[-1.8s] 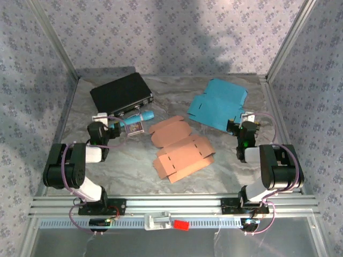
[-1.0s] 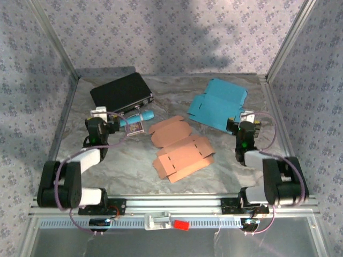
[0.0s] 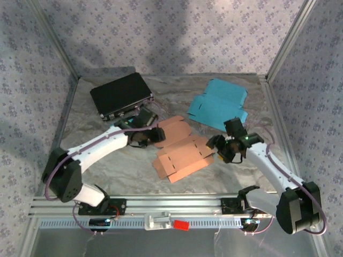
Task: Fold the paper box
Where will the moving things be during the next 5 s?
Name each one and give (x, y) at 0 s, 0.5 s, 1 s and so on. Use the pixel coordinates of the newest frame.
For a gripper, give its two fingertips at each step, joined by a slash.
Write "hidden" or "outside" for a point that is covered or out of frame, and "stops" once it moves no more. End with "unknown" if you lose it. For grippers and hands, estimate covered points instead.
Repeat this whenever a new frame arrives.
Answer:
orange paper box: (180, 149) (180, 149) (180, 149) (181, 145) (181, 140) (181, 133) (180, 132) (180, 130) (181, 128) (182, 126) (182, 126)
robot's left gripper: (151, 141)/(161, 137) (158, 152)/(167, 149) (158, 153)/(166, 151) (159, 153)/(167, 151) (158, 144)/(168, 143) (152, 155)/(162, 164) (159, 146)/(173, 158) (167, 141)/(179, 152) (176, 147)/(176, 147) (180, 142)/(180, 142) (182, 140)/(183, 140)
robot's right gripper: (209, 147)/(218, 156) (207, 150)/(211, 158) (206, 148)/(210, 154) (206, 148)/(208, 151) (208, 141)/(208, 141) (209, 131)/(209, 131) (209, 130)/(209, 130) (209, 128)/(209, 128) (209, 127)/(209, 127) (219, 113)/(223, 124) (197, 124)/(201, 132)

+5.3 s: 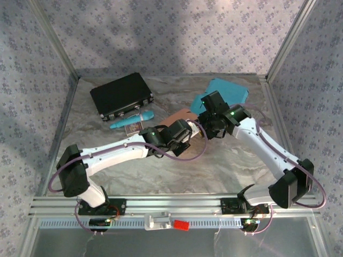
orange paper box: (182, 126) (182, 126) (182, 125) (186, 125) (194, 133) (186, 139) (187, 135) (190, 125) (192, 118) (193, 116) (196, 112)
robot's left gripper: (183, 140)/(183, 140) (183, 140)/(183, 140) (182, 139)/(184, 141) (160, 101)/(175, 106) (136, 98)/(145, 94) (155, 112)/(163, 107) (158, 110)/(168, 105) (172, 96)/(182, 93) (181, 98)/(191, 95) (190, 104)/(199, 102) (192, 114)/(205, 119)
robot's right gripper: (196, 126)/(199, 131) (196, 129)/(198, 132) (197, 130)/(197, 131) (200, 114)/(200, 114) (200, 108)/(200, 108) (184, 114)/(184, 115) (190, 111)/(190, 111) (200, 105)/(200, 105) (206, 101)/(206, 101) (206, 100)/(206, 100) (210, 94)/(210, 94)

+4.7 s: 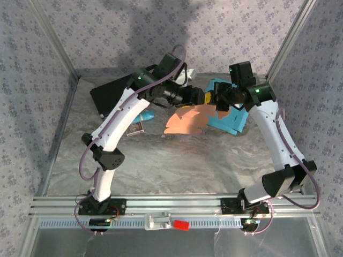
orange paper box: (193, 115) (199, 109) (198, 109) (195, 111) (188, 118) (183, 132) (181, 132) (183, 134) (181, 140) stops
robot's left gripper: (193, 104)/(203, 103) (188, 125)/(202, 138) (189, 108)/(203, 117) (172, 94)/(185, 99) (161, 90)/(172, 90) (164, 104)/(174, 101) (165, 113)/(175, 109) (166, 113)/(176, 108) (128, 125)/(138, 120) (130, 140)/(138, 139) (137, 144)/(144, 144)
robot's right gripper: (207, 99)/(207, 99) (210, 93)/(210, 93) (210, 94)/(210, 94) (210, 95)/(210, 95) (198, 100)/(198, 101) (185, 108)/(185, 108) (182, 107)/(182, 107) (182, 109)/(182, 109) (168, 116)/(168, 116) (166, 125)/(167, 125) (166, 122)/(166, 122)

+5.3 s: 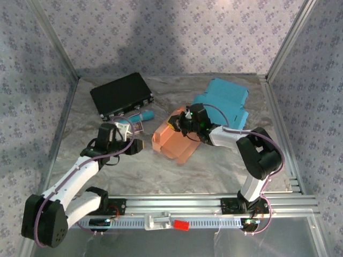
robot's left gripper: (135, 143)/(143, 144) (143, 146)/(150, 147) (150, 149)/(157, 151) (153, 146)/(159, 147) (154, 144)/(160, 145) (154, 143)/(160, 143) (153, 142)/(159, 142) (153, 142)/(159, 142) (155, 140)/(159, 140) (157, 136)/(159, 136) (157, 135)/(157, 135)

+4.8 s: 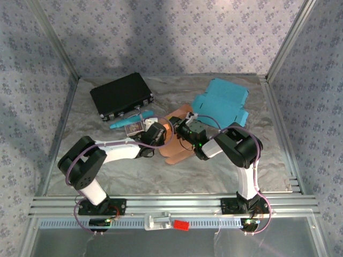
orange paper box: (176, 134) (174, 138) (172, 134) (170, 130) (171, 132) (174, 127) (177, 121) (180, 117) (180, 118) (180, 119) (179, 120)
robot's left gripper: (157, 135)/(157, 135) (157, 133)/(158, 133) (145, 127)/(145, 127) (146, 130)/(147, 130) (147, 131)/(147, 130) (149, 127)/(150, 126) (162, 113)/(162, 113) (164, 114)/(164, 114) stops
robot's right gripper: (167, 119)/(167, 119) (168, 117)/(169, 121) (190, 87)/(196, 99) (174, 96)/(184, 103) (168, 100)/(177, 105) (166, 102)/(174, 106) (215, 80)/(219, 82) (207, 94)/(210, 96) (205, 99)/(208, 100) (203, 101)/(206, 102) (196, 103)/(199, 104)

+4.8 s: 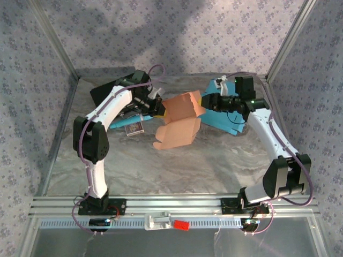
robot's right gripper: (199, 102)/(202, 104) (192, 105)/(196, 105) (192, 107)/(193, 106) (193, 107)/(194, 107) (193, 105)/(196, 104) (192, 103)/(196, 103) (194, 103)/(195, 102) (195, 102)/(195, 102) (195, 100)/(198, 100) (198, 99)/(198, 99) (196, 107)/(203, 105)

